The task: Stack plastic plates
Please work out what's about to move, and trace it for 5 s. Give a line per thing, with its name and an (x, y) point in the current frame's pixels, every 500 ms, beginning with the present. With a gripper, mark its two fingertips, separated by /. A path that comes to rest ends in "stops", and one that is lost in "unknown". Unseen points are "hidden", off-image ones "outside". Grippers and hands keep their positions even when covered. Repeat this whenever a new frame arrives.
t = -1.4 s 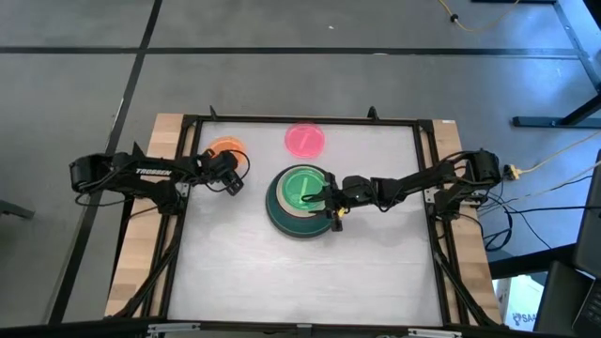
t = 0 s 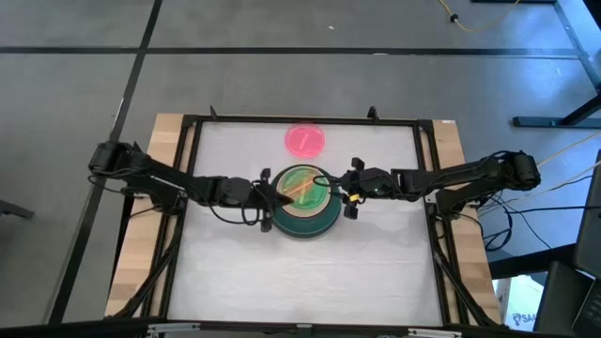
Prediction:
translucent pink plate: (304, 140) (304, 140) (304, 140) (304, 140) (302, 140) (298, 140) (297, 142) (295, 144) (293, 144) (295, 146) (300, 161)
robot's left gripper: (293, 201)/(293, 201) (299, 196)/(300, 204) (286, 147)/(290, 154) (283, 132)/(288, 135) (285, 136)/(290, 140) (284, 135)/(289, 139) (273, 137)/(278, 141) (277, 140)/(281, 143) (279, 136)/(279, 136) (280, 121)/(280, 121) (292, 156)/(292, 156)
robot's right gripper: (329, 192)/(331, 182) (330, 193)/(332, 183) (331, 189)/(333, 179) (331, 193)/(333, 183) (329, 192)/(331, 183) (329, 193)/(331, 183) (329, 193)/(331, 183) (329, 193)/(331, 183) (328, 193)/(330, 183) (328, 193)/(330, 183) (339, 203)/(340, 192)

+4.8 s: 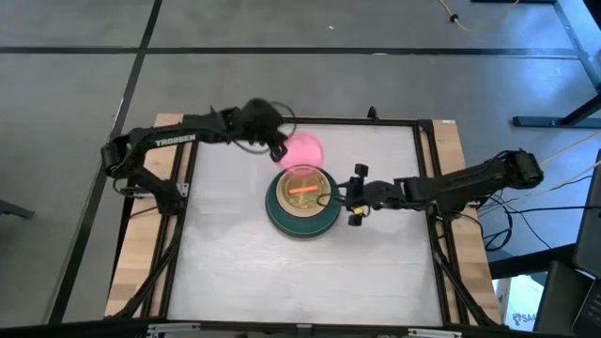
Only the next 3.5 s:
translucent pink plate: (300, 154) (300, 173) (300, 181) (302, 183) stops
robot's left gripper: (286, 135)/(286, 135) (294, 163)/(294, 164) (290, 157)/(292, 163) (261, 176)/(261, 181) (246, 182)/(246, 183) (240, 183)/(240, 183) stops
robot's right gripper: (333, 196)/(334, 186) (339, 202)/(340, 191) (342, 198)/(344, 187) (359, 183)/(360, 174) (368, 182)/(368, 181) (378, 180)/(378, 180) stops

